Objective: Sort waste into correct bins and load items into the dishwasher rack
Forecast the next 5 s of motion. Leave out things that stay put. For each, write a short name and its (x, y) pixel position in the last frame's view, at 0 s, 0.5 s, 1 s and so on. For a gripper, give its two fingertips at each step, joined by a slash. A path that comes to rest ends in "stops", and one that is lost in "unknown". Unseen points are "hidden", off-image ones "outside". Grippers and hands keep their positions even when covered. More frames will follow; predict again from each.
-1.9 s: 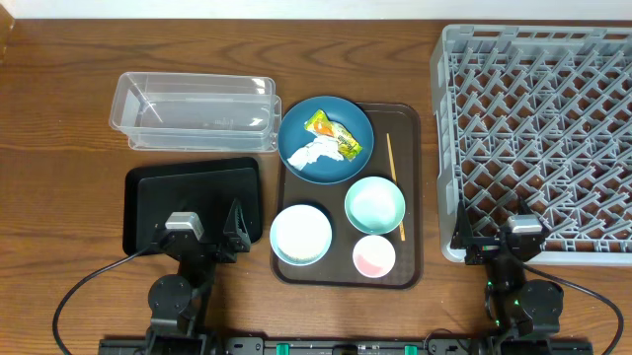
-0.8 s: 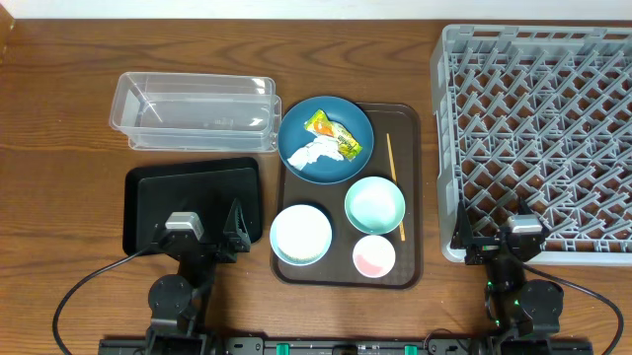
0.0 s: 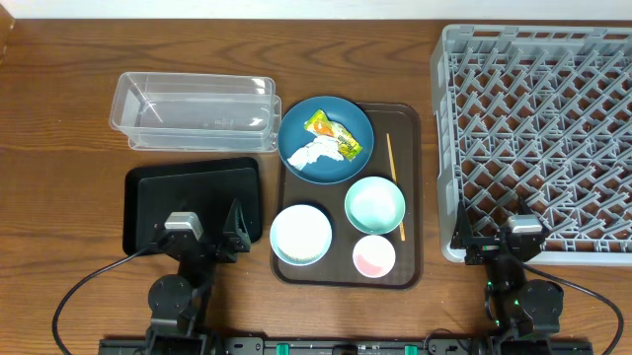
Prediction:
crumpled white tissue: (315, 151) (315, 151) (315, 151) (315, 151) (315, 151) (315, 151) (319, 149) (322, 144) (320, 122) (243, 83) hidden
robot's left gripper: (188, 203)/(236, 201) (198, 214)/(244, 209) (190, 211)/(241, 200) (195, 202)/(245, 192) (253, 140)/(300, 144) (297, 146)/(335, 160) (304, 149)/(335, 161) (317, 157)/(321, 159) (306, 132)/(307, 133) (224, 94)/(236, 95) (257, 98)/(279, 100)

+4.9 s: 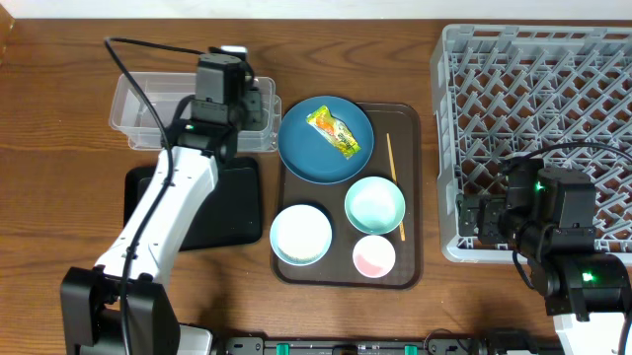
yellow-green snack wrapper: (334, 132) (334, 132) (336, 131) (337, 131) (340, 130) (345, 130) (321, 107) (228, 84) (234, 107) (237, 116) (237, 116)
robot's left gripper: (236, 94)/(257, 95) (304, 136)/(327, 131) (326, 150)/(348, 141) (329, 150)/(349, 138) (340, 151)/(351, 144) (342, 154)/(343, 154) (312, 132)/(313, 132) (228, 112)/(229, 111) (211, 125)/(228, 118) (227, 169)/(266, 164) (249, 201)/(290, 201)

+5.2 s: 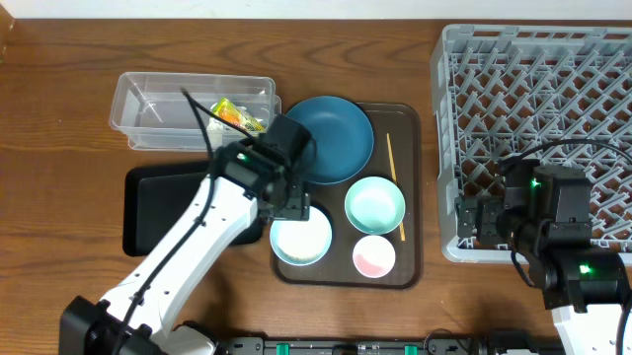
light blue bowl: (300, 235) (300, 235) (300, 235) (300, 235) (299, 235) (298, 236) (274, 221) (245, 203) (224, 188) (228, 184) (219, 173)
white rice: (301, 236) (301, 236) (301, 236) (301, 236) (300, 236) (299, 237) (275, 222) (245, 204) (222, 191) (221, 199) (210, 208)
robot's left gripper: (260, 205)/(301, 208) (294, 210)/(328, 213) (312, 226)/(337, 229) (319, 230)/(339, 232) (322, 234)/(334, 235) (328, 237)/(329, 237) (321, 236)/(322, 236) (293, 200)/(294, 200) (239, 169)/(240, 169) (229, 168)/(230, 168) (208, 157)/(208, 157)

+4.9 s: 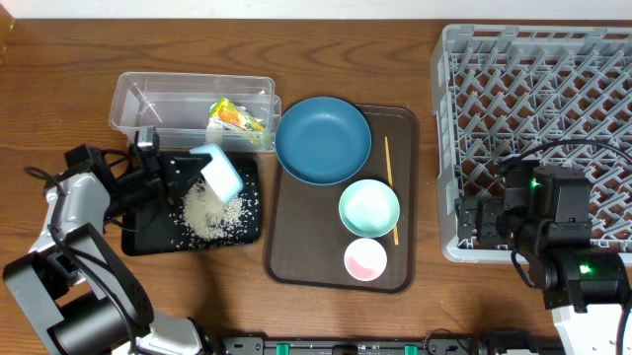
light blue bowl: (218, 173) (220, 175) (216, 186) (216, 173) (215, 175) (216, 181) (232, 192) (275, 205) (296, 220) (309, 229) (309, 229)
robot's left gripper: (209, 158)/(209, 157) (208, 157)/(207, 156) (208, 162)/(208, 162) (207, 157)/(207, 157) (207, 161)/(207, 160) (211, 164)/(211, 163) (250, 182)/(251, 182) (301, 206)/(303, 207) (325, 225)/(326, 225) (317, 224)/(334, 228) (333, 228)/(351, 235)

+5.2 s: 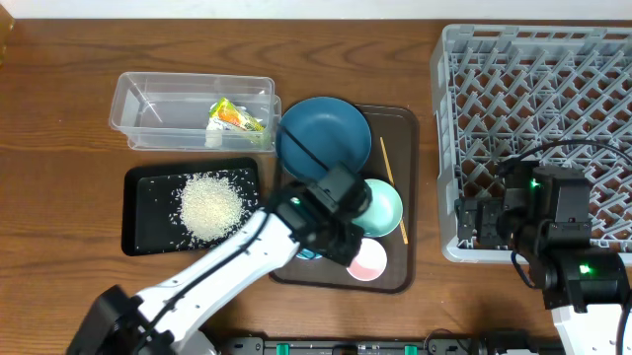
pink cup: (365, 259) (363, 264) (359, 183) (371, 141) (379, 157) (385, 164) (387, 162) (389, 159) (406, 159) (478, 168) (550, 177)
robot's left gripper: (343, 246)/(360, 254) (349, 258)/(350, 259) (329, 155)/(330, 155) (359, 153)/(359, 153) (362, 163)/(363, 162) (371, 170)/(372, 170) (372, 171)/(373, 170) (371, 171)/(374, 167) (340, 188)/(356, 179) (267, 183)/(292, 182) (254, 180)/(281, 179)
robot's right gripper: (456, 204)/(509, 203) (456, 204)/(509, 203) (457, 181)/(511, 180) (396, 202)/(418, 165) (396, 188)/(419, 144) (389, 188)/(404, 143) (388, 185)/(397, 150) (389, 181)/(397, 154) (397, 175)/(412, 161) (447, 159)/(474, 154) (560, 161)/(592, 175)

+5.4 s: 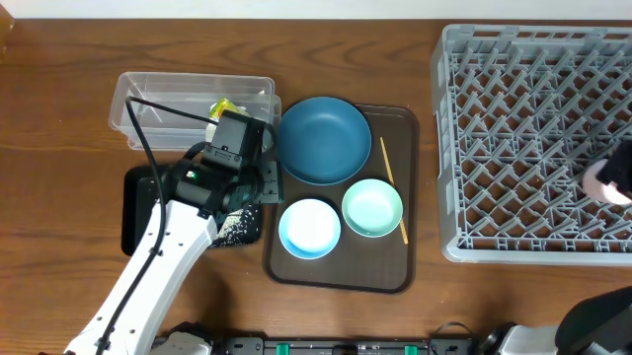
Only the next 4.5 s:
pink cup: (608, 183) (626, 195) (619, 200) (612, 198) (612, 197) hidden (612, 197) stops
mint green bowl: (372, 208) (372, 208) (372, 208) (372, 208) (372, 208) (372, 208) (372, 208) (376, 207) (391, 173) (419, 138)
robot's right gripper: (605, 176)/outside outside (622, 190)/outside (606, 168)/outside (524, 117)/(559, 131) (406, 166)/(440, 159) (390, 199)/(413, 194) (402, 203)/(404, 203) (406, 195)/(406, 195) (500, 111)/(500, 111)

